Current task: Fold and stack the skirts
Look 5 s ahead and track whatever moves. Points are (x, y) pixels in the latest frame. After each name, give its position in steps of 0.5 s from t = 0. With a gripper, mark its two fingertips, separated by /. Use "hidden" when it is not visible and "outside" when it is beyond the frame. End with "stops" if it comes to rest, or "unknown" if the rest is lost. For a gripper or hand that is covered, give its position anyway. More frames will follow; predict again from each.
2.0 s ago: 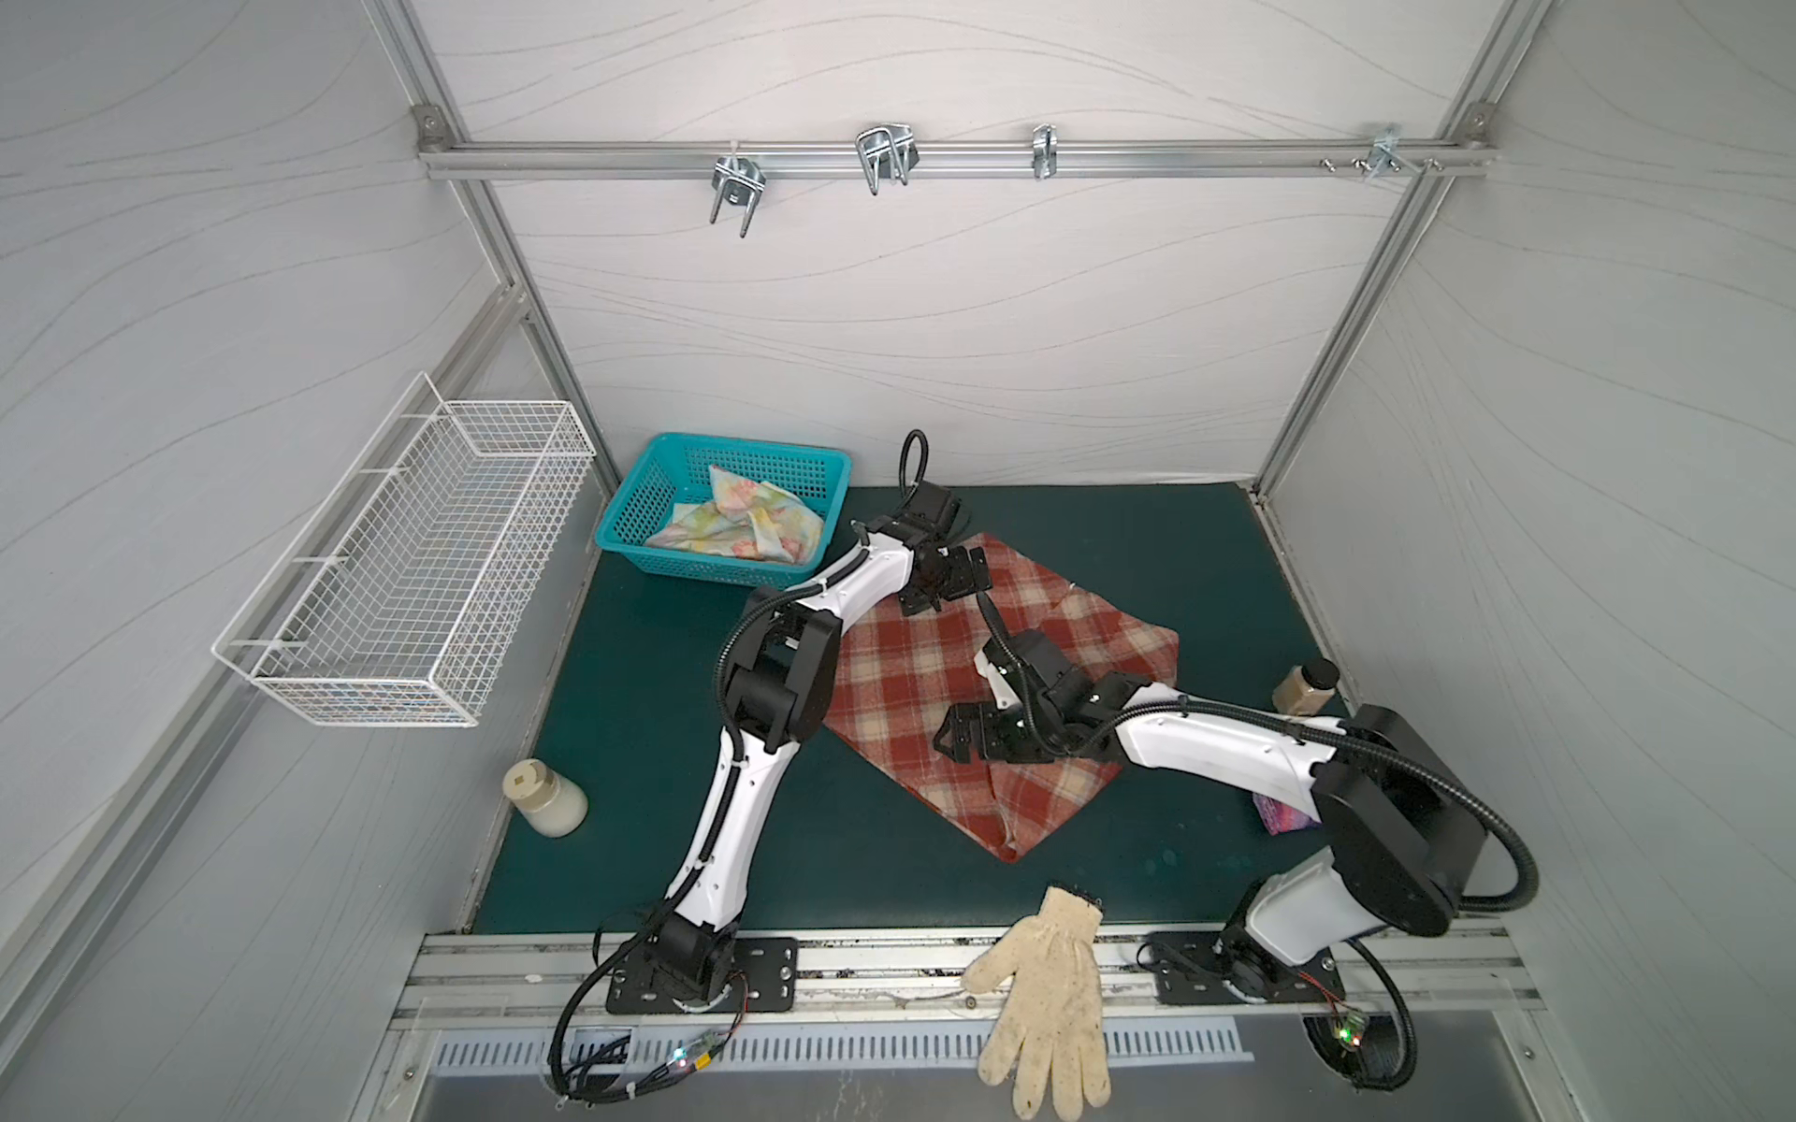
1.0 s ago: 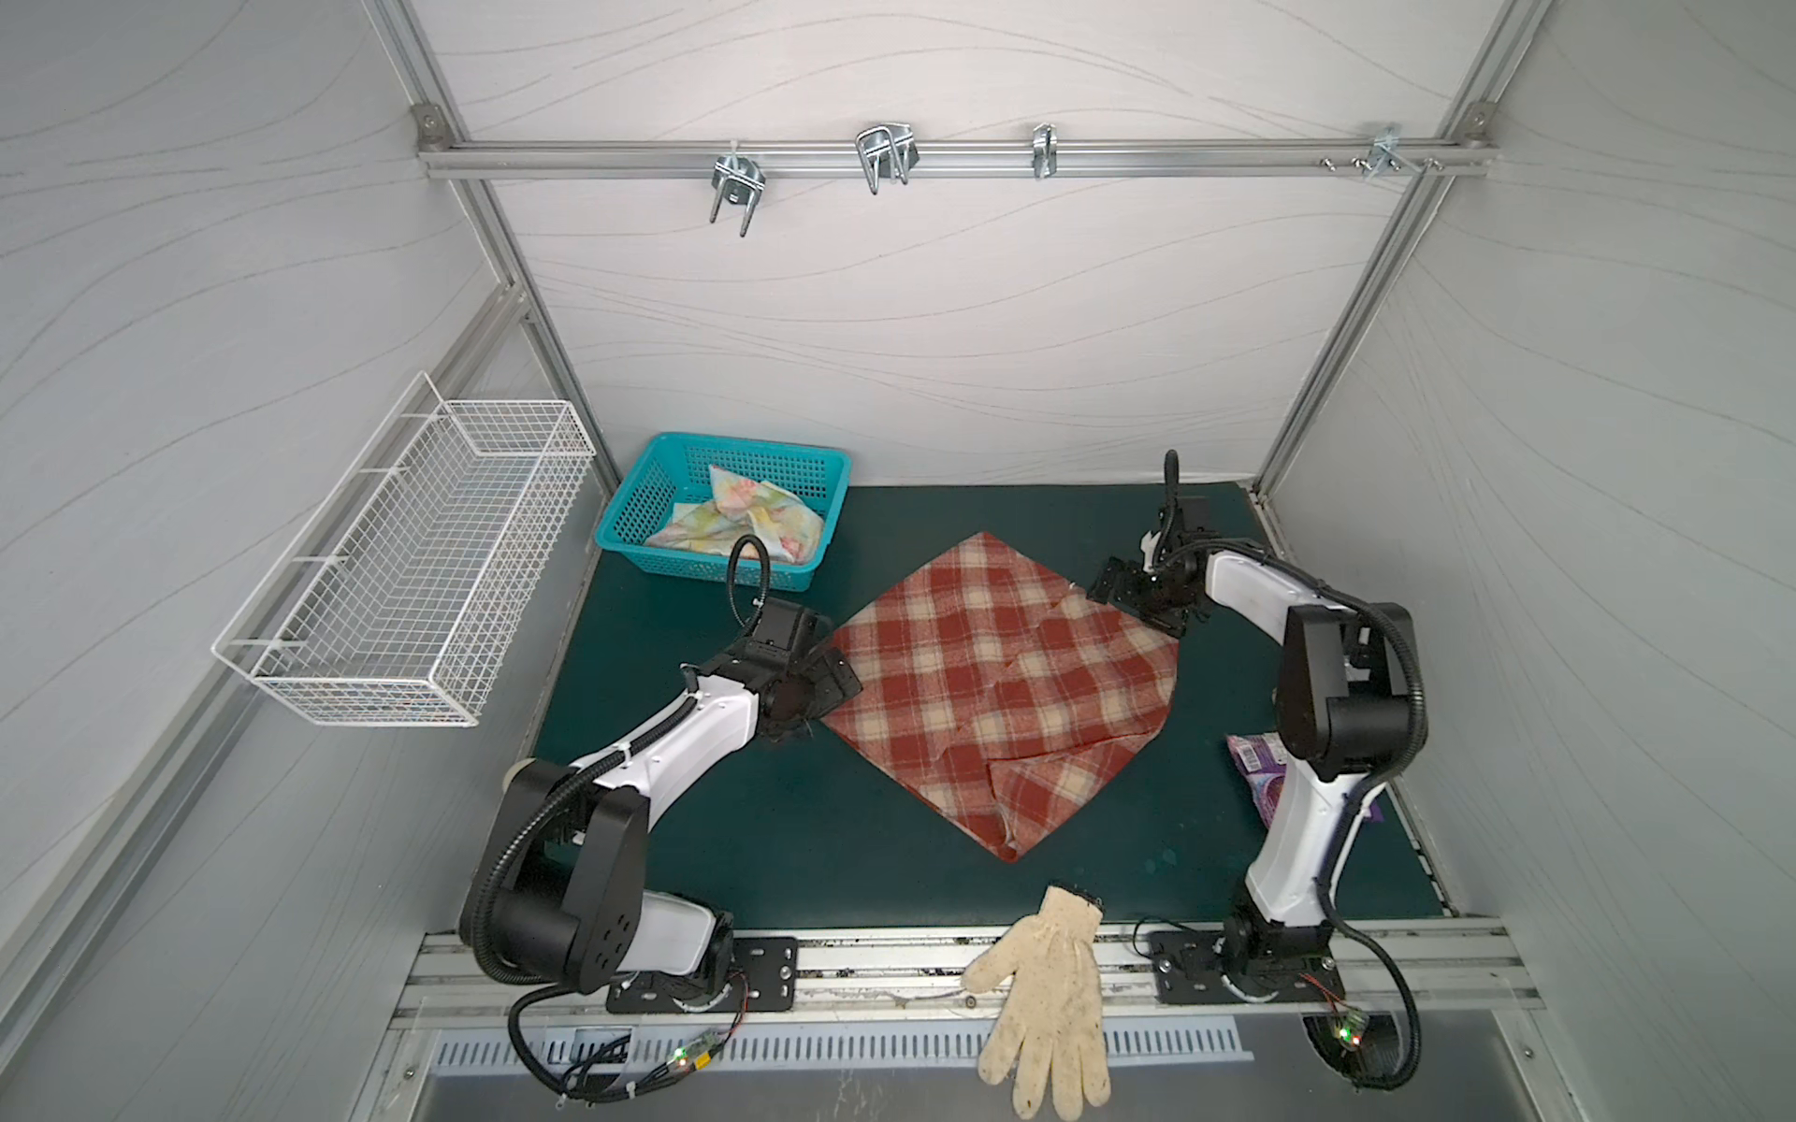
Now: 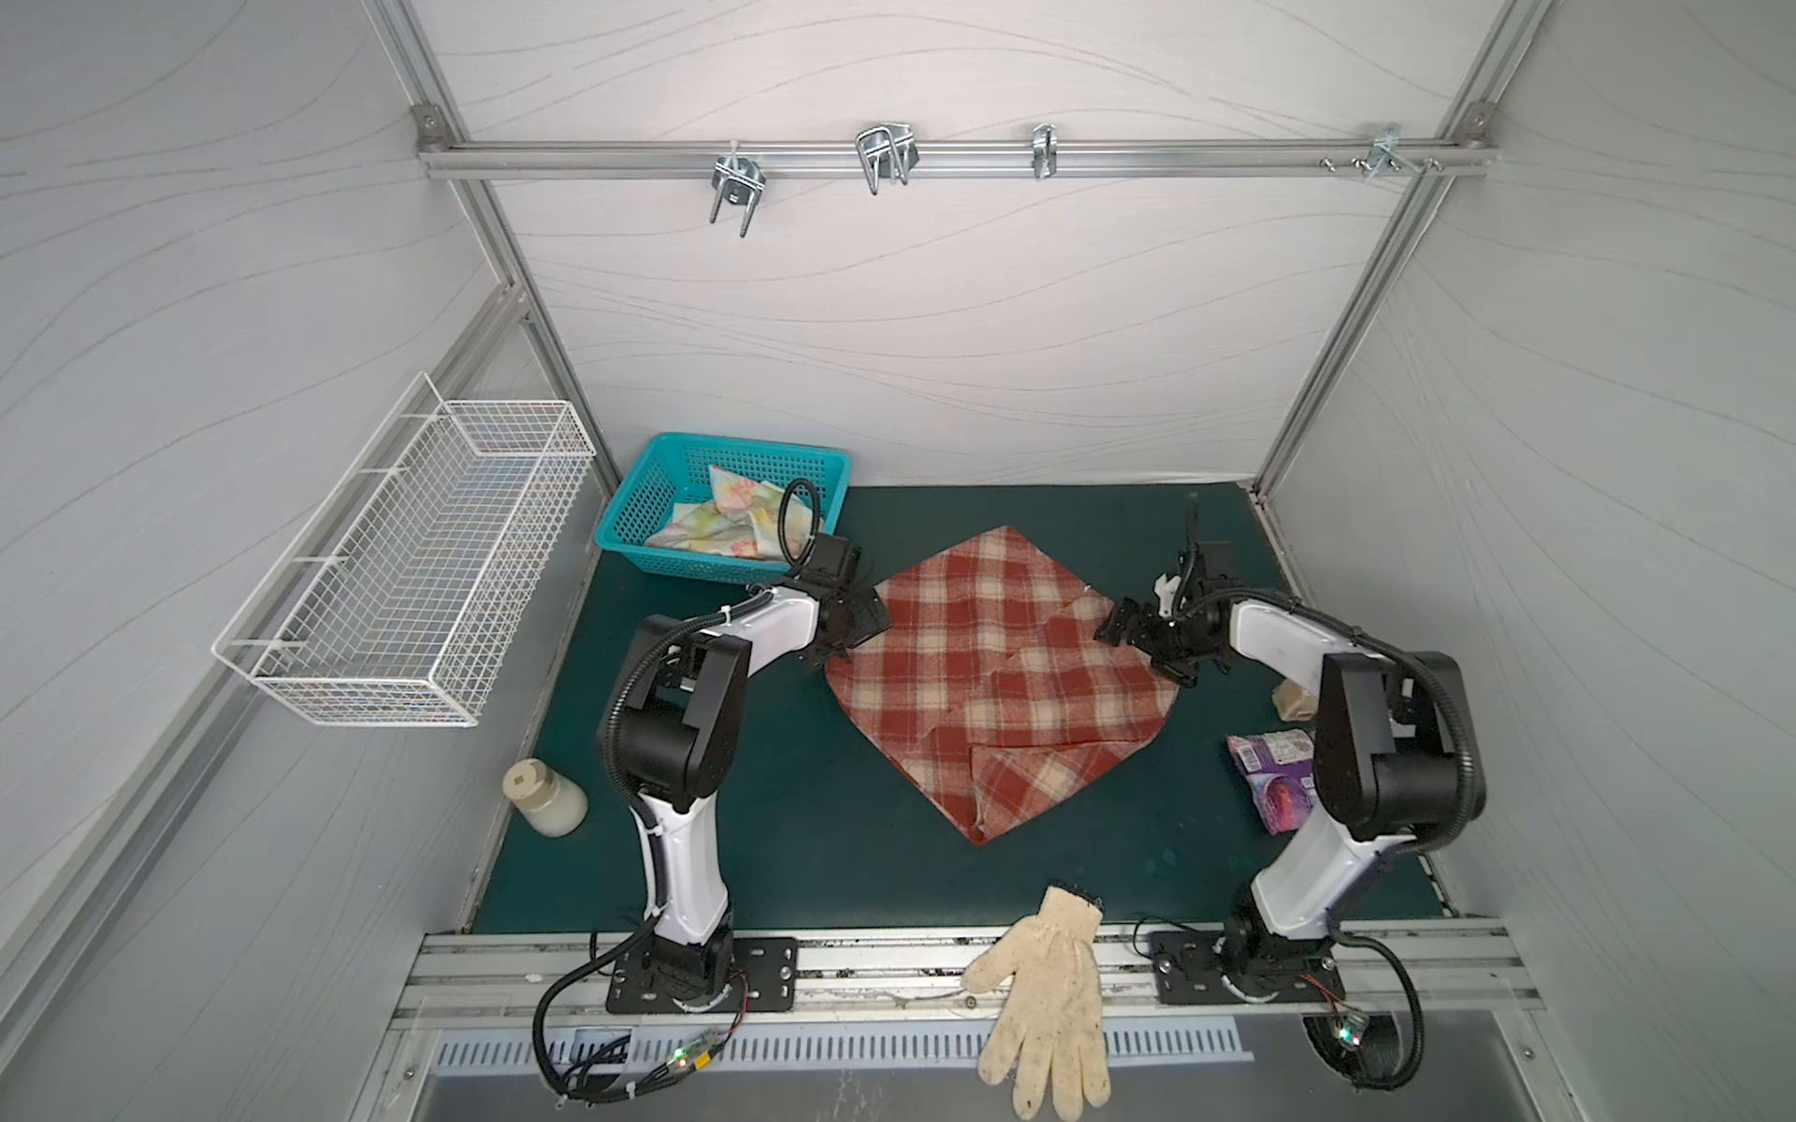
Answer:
red plaid skirt: (1002, 679) (1016, 668) (1022, 656) (1024, 656) (1024, 656) (1024, 656) (1024, 656) (1021, 658) (1012, 659) (980, 651) (974, 645)
robot's left gripper: (828, 653)/(881, 624) (888, 612)/(942, 591) (897, 562)/(949, 543) (875, 538)/(929, 521) (855, 555)/(913, 528) (903, 696)/(965, 677) (884, 707)/(945, 689) (888, 665)/(945, 644) (880, 629)/(934, 607) (882, 571)/(937, 553) (873, 591)/(931, 565)
robot's right gripper: (1099, 637)/(1149, 665) (1061, 680)/(1115, 700) (1002, 708)/(1058, 719) (900, 704)/(957, 705) (976, 643)/(1034, 645) (1112, 619)/(1169, 641) (1137, 623)/(1193, 648) (1131, 637)/(1184, 664) (1077, 669)/(1126, 698) (1015, 678)/(1068, 701) (1042, 667)/(1101, 682)

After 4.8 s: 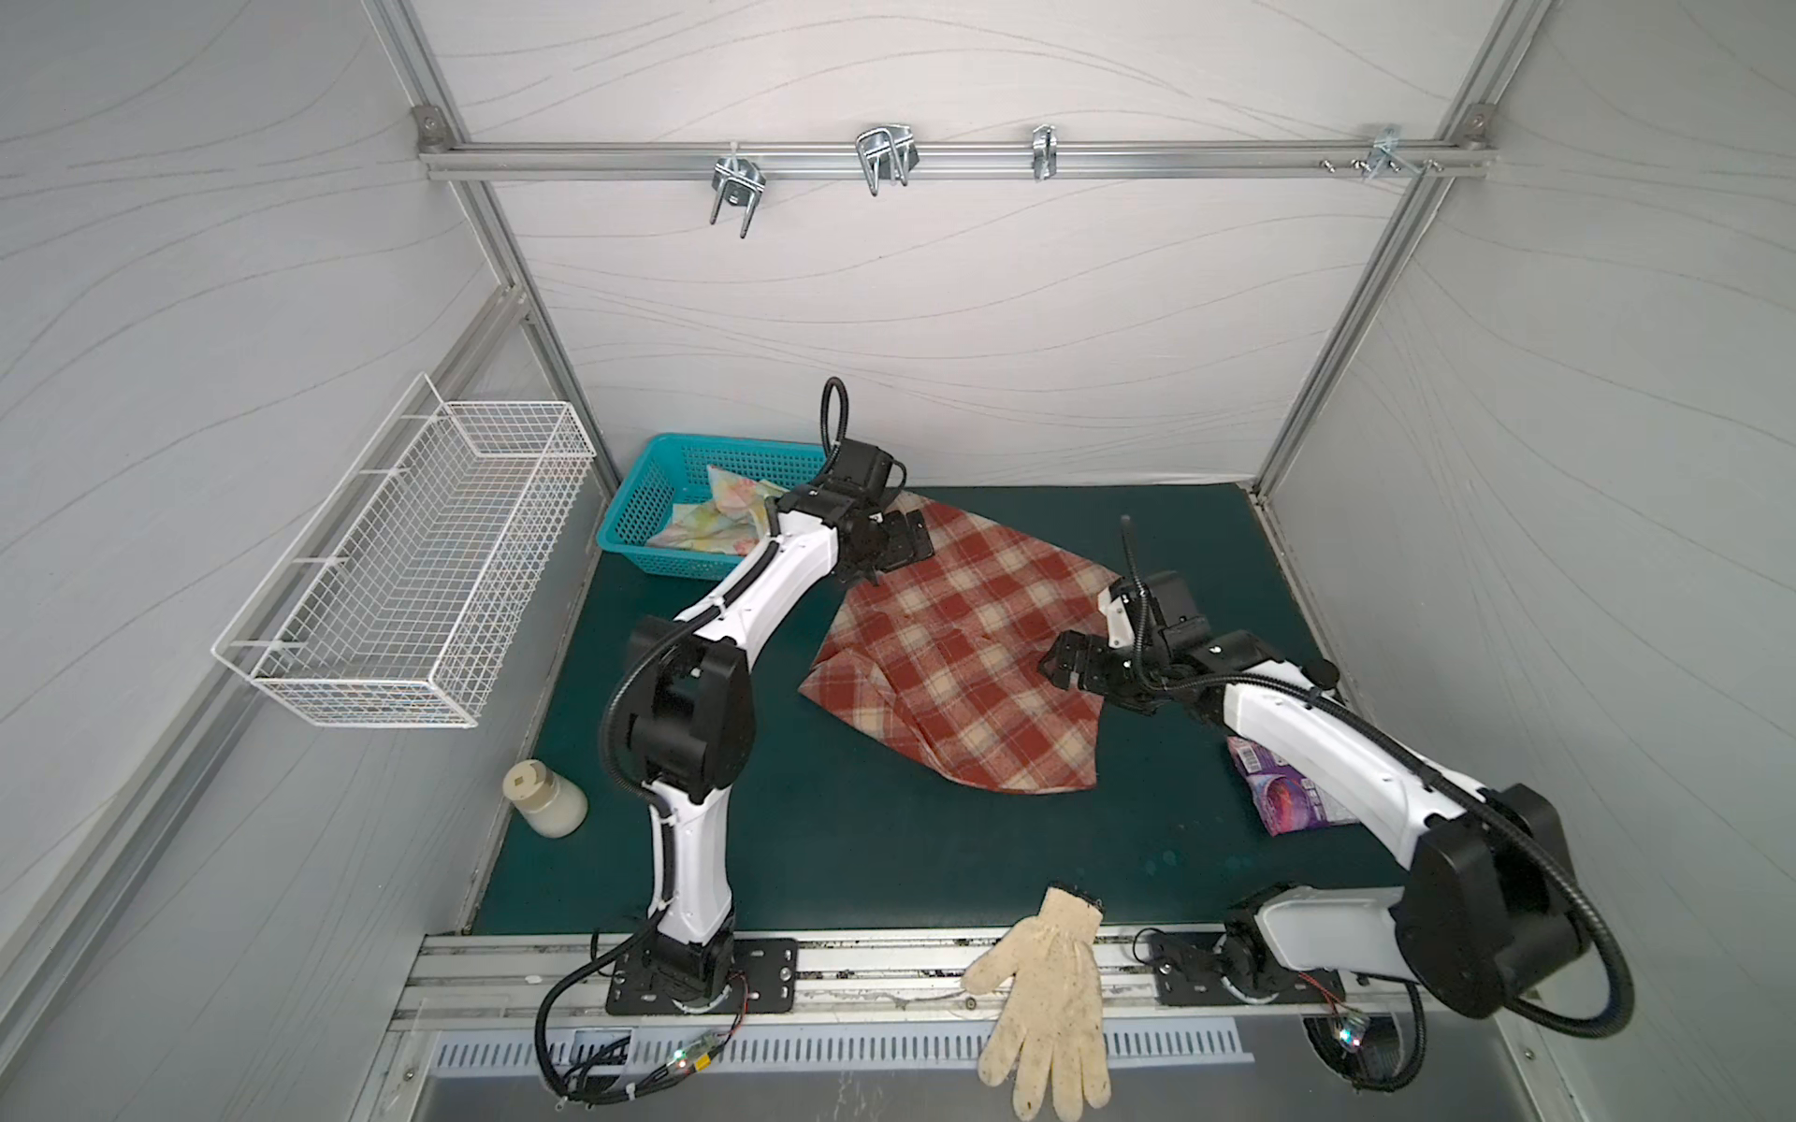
robot's left gripper: (868, 570)/(928, 549) (888, 636)/(943, 607) (872, 677)/(927, 648) (814, 674)/(875, 647) (826, 661)/(881, 643) (827, 664)/(874, 649) (832, 675)/(866, 666) (841, 671)/(863, 666) (852, 669)/(853, 669) (844, 661)/(844, 661) (797, 648)/(797, 648)
robot's right gripper: (1040, 666)/(1098, 683) (1015, 681)/(1070, 694) (987, 727)/(1042, 729) (971, 749)/(1027, 740) (971, 760)/(1026, 750) (964, 761)/(1019, 752) (961, 765)/(1016, 755) (963, 767)/(1017, 758) (963, 768)/(1017, 759) (974, 765)/(1030, 750) (979, 771)/(1034, 740)

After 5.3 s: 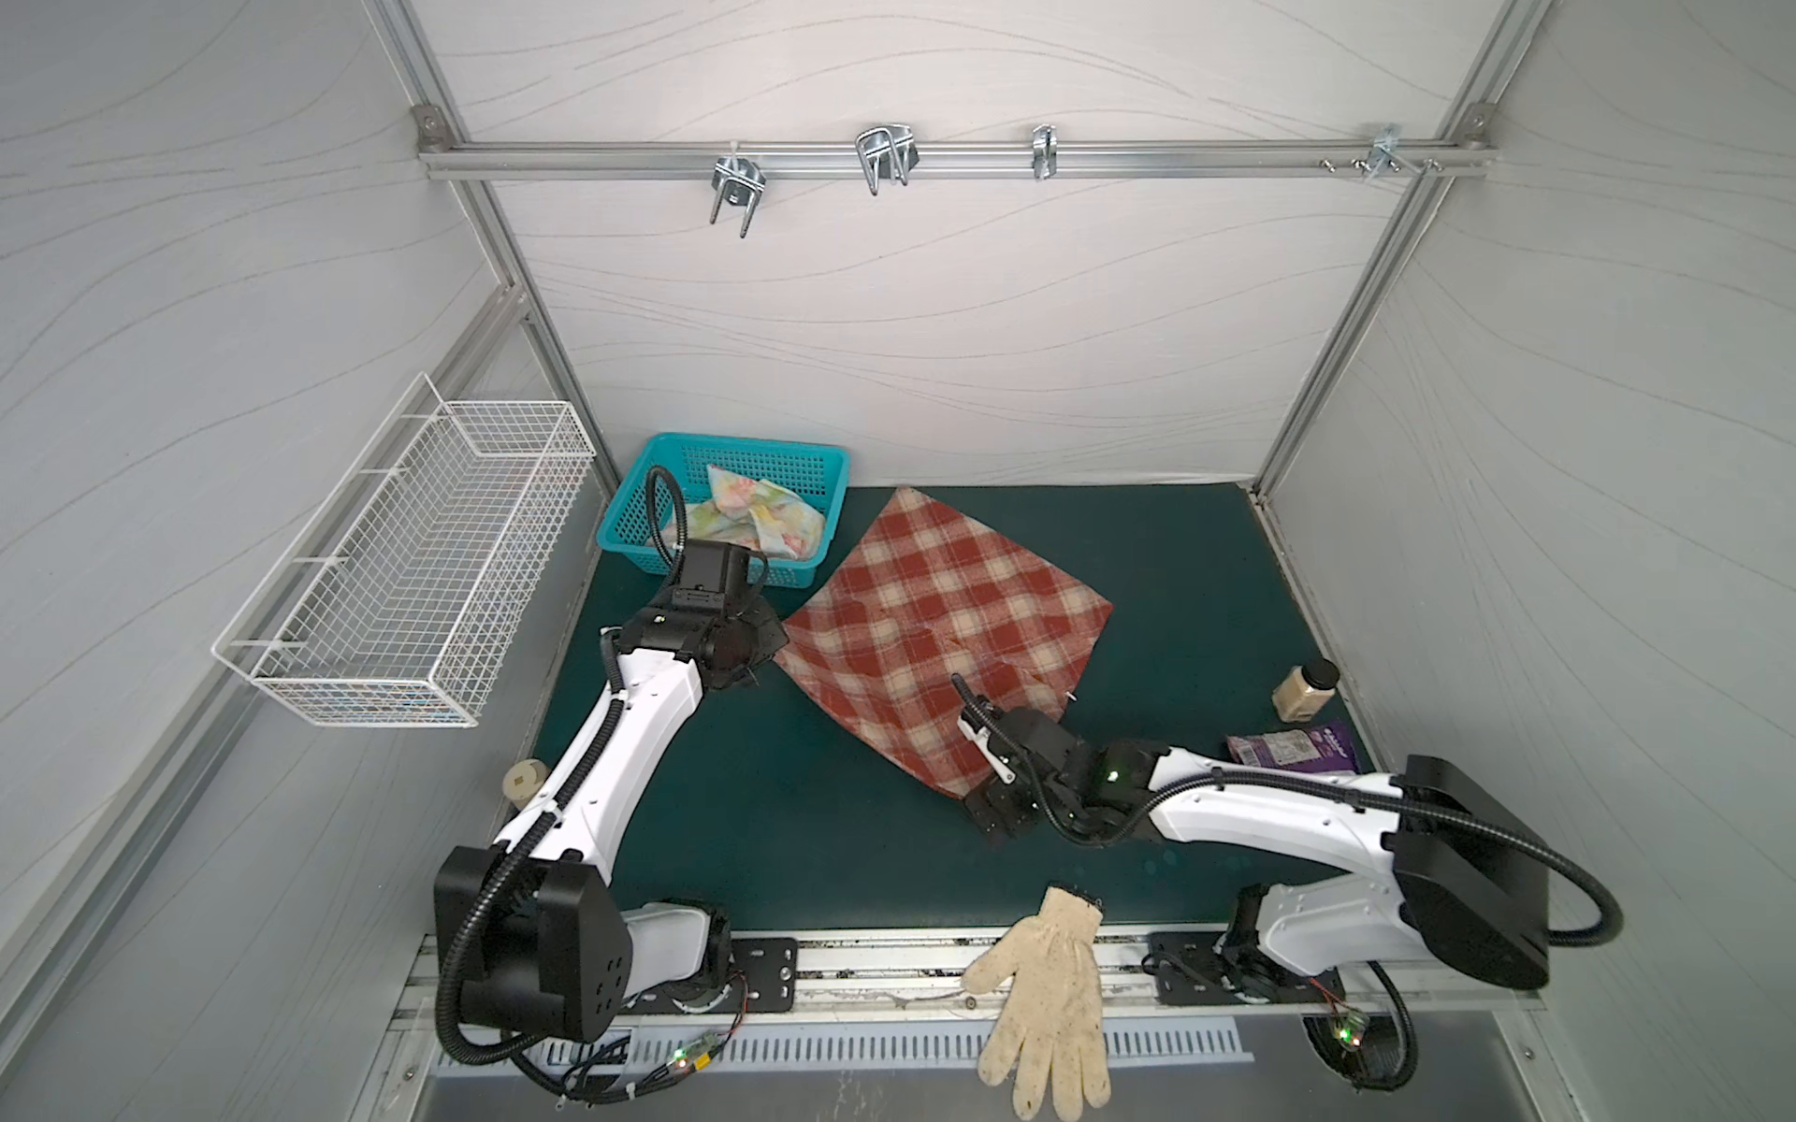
red plaid skirt: (943, 640) (935, 640) (927, 640) (922, 640) (919, 645) (913, 661) (918, 676) (932, 676) (941, 675) stops
robot's left gripper: (761, 643)/(761, 642) (739, 641)/(739, 641) (728, 634)/(728, 634) (724, 629)/(725, 629) (724, 627)/(725, 627) (714, 607)/(715, 607) (780, 589)/(780, 589) (819, 543)/(819, 543) (855, 546)/(855, 546) stops
robot's right gripper: (965, 804)/(1013, 757) (954, 822)/(990, 775) (960, 821)/(988, 783) (962, 813)/(976, 795) (968, 811)/(971, 808) (971, 802)/(974, 799) (1036, 757)/(1040, 755) (1066, 722)/(1069, 722) (1080, 707)/(1082, 707) (1081, 693)/(1083, 694) (1079, 678)/(1083, 680)

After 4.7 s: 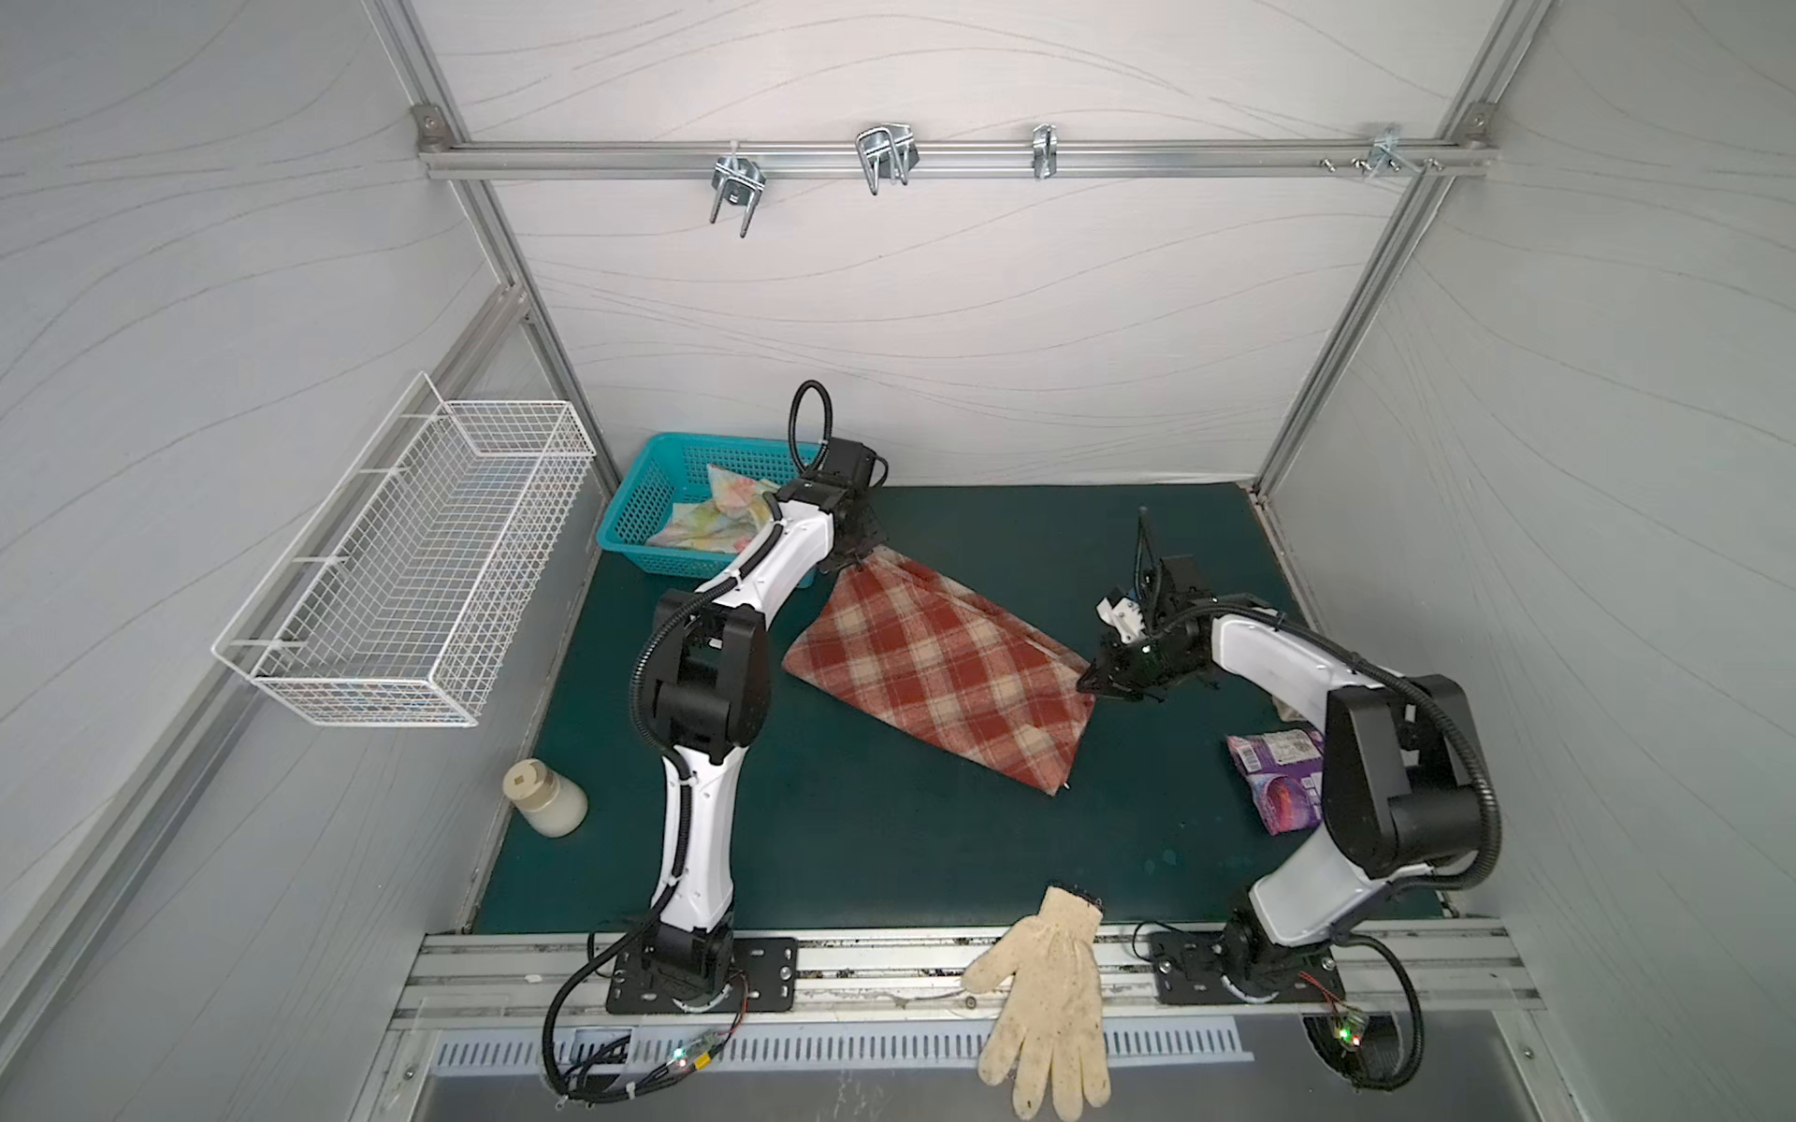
robot's left gripper: (854, 547)/(854, 547) (837, 567)/(865, 553) (841, 569)/(870, 554) (848, 597)/(879, 582) (823, 650)/(880, 623) (803, 677)/(861, 651) (798, 706)/(855, 675) (783, 669)/(842, 637) (785, 680)/(841, 653) stops
robot's right gripper: (1080, 687)/(1083, 688) (1078, 668)/(1082, 669) (1083, 662)/(1091, 664) (1078, 647)/(1119, 657) (1045, 694)/(1095, 711) (1031, 662)/(1079, 681) (1043, 623)/(1090, 642) (1052, 639)/(1101, 659) (1047, 679)/(1094, 697) (1040, 681)/(1069, 691) (1068, 681)/(1071, 682)

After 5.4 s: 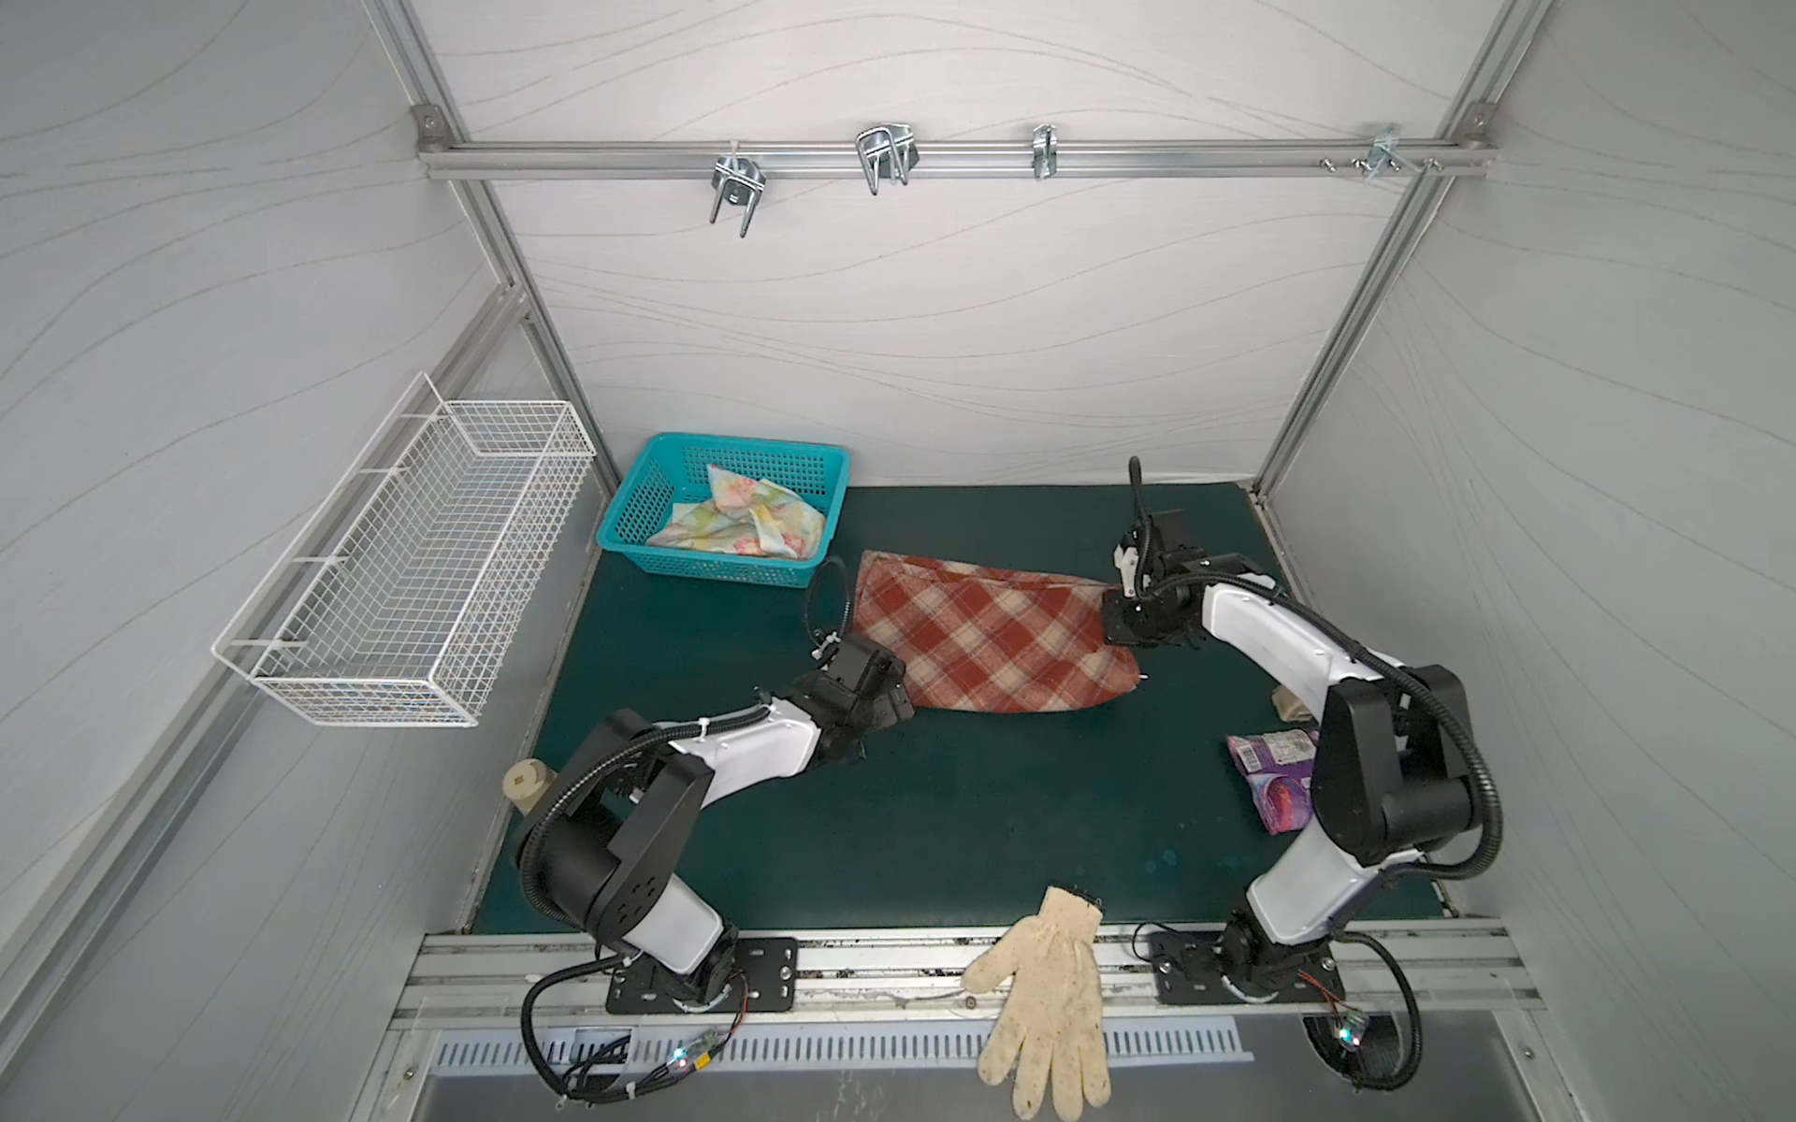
robot's left gripper: (840, 713)/(898, 690) (871, 633)/(933, 611) (898, 651)/(957, 633) (921, 620)/(980, 603) (930, 624)/(987, 609) (935, 617)/(991, 601) (935, 617)/(991, 601) (940, 612)/(996, 596) (950, 634)/(1003, 616) (932, 663)/(986, 646) (931, 664)/(985, 647)
robot's right gripper: (1111, 631)/(1114, 631) (1086, 613)/(1089, 613) (1108, 656)/(1127, 659) (1109, 658)/(1163, 681) (1102, 657)/(1138, 678) (1104, 659)/(1128, 673) (1111, 664)/(1113, 666) (1124, 624)/(1127, 625) (1090, 586)/(1094, 585) (1043, 589)/(1047, 589) (986, 610)/(989, 612)

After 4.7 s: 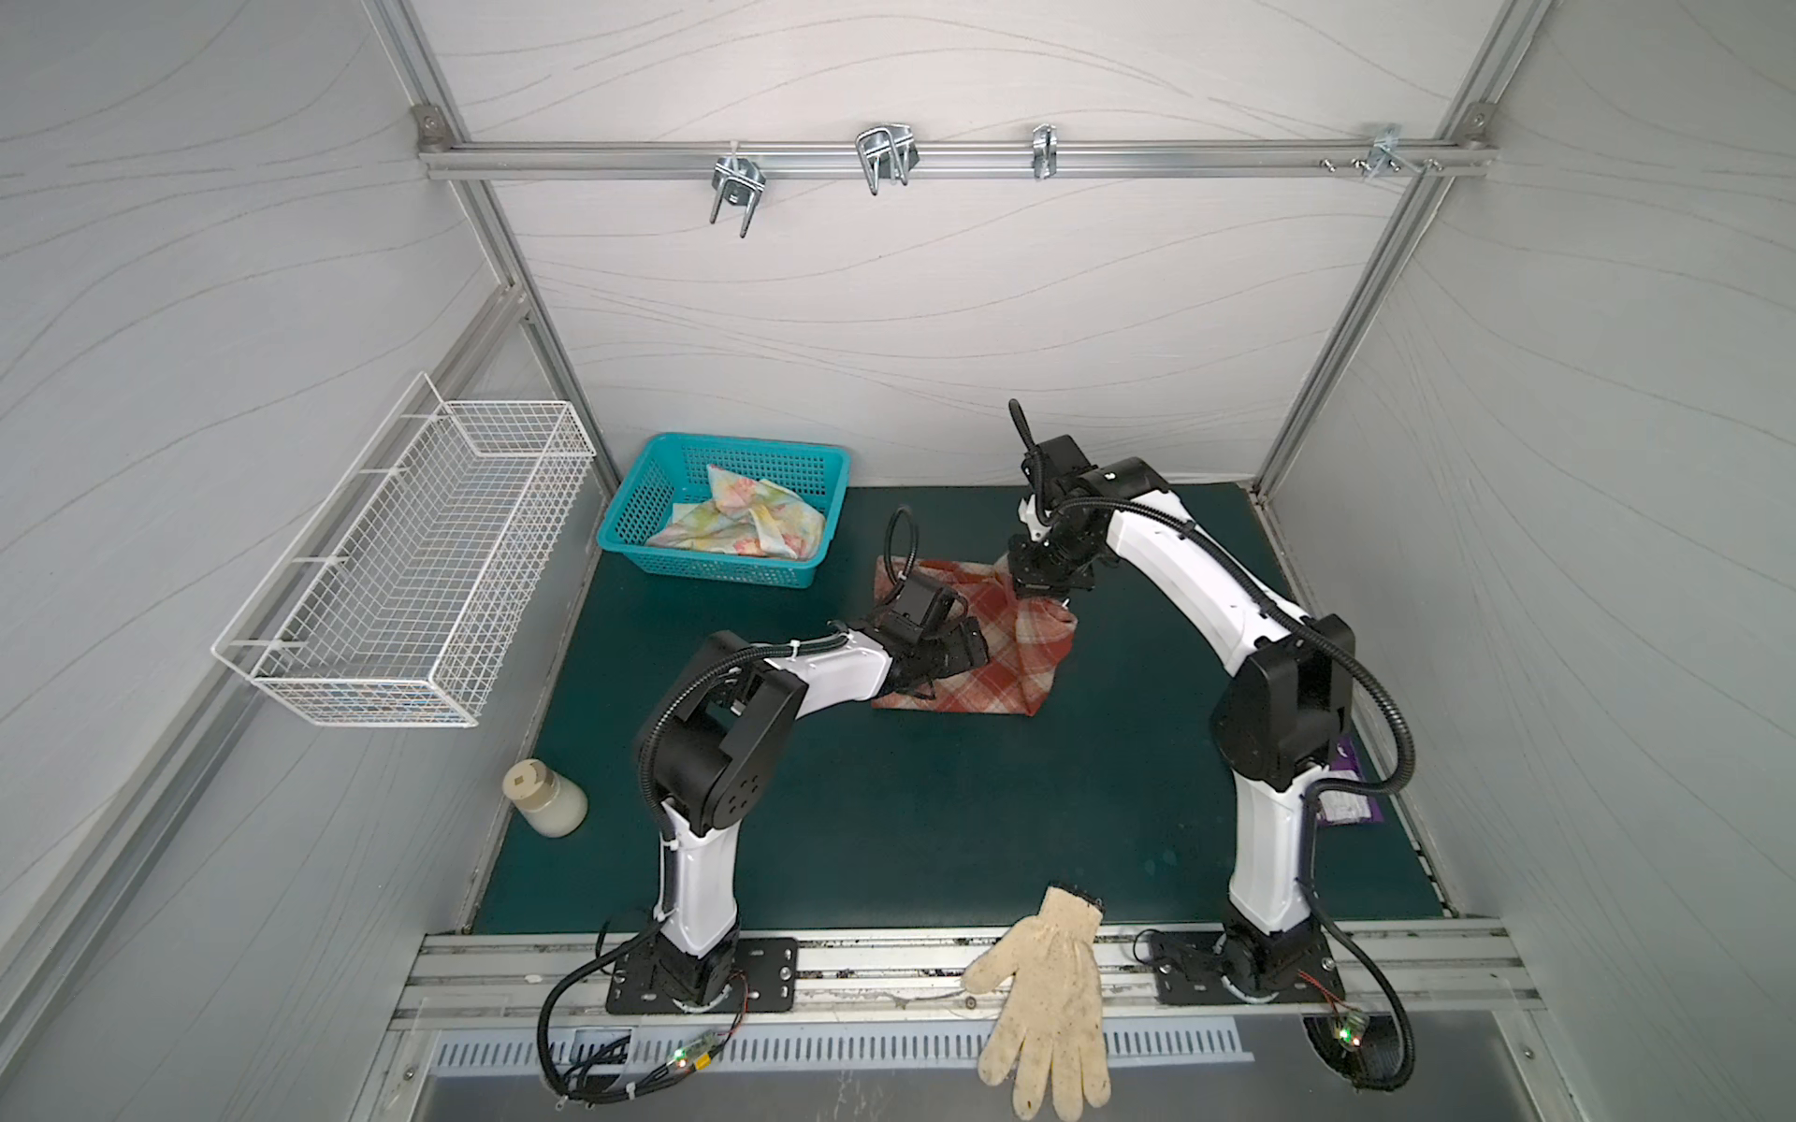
red plaid skirt: (971, 637) (960, 639) (952, 634) (949, 629) (945, 626) stops
robot's left gripper: (933, 663)/(986, 645) (925, 665)/(978, 647) (887, 652)/(940, 630) (878, 687)/(931, 665) (882, 679)/(934, 658) (866, 694)/(920, 672) (853, 658)/(911, 636) (896, 629)/(949, 607) (896, 635)/(945, 621) (912, 646)/(923, 643) (900, 640)/(901, 640)
robot's right gripper: (1018, 592)/(1021, 592) (986, 621)/(988, 623) (981, 610)/(983, 612) (969, 605)/(972, 608) (954, 595)/(962, 605) (920, 575)/(938, 603) (906, 519)/(936, 560) (972, 534)/(1013, 562) (973, 548)/(1014, 575) (972, 555)/(1012, 582) (959, 561)/(998, 587)

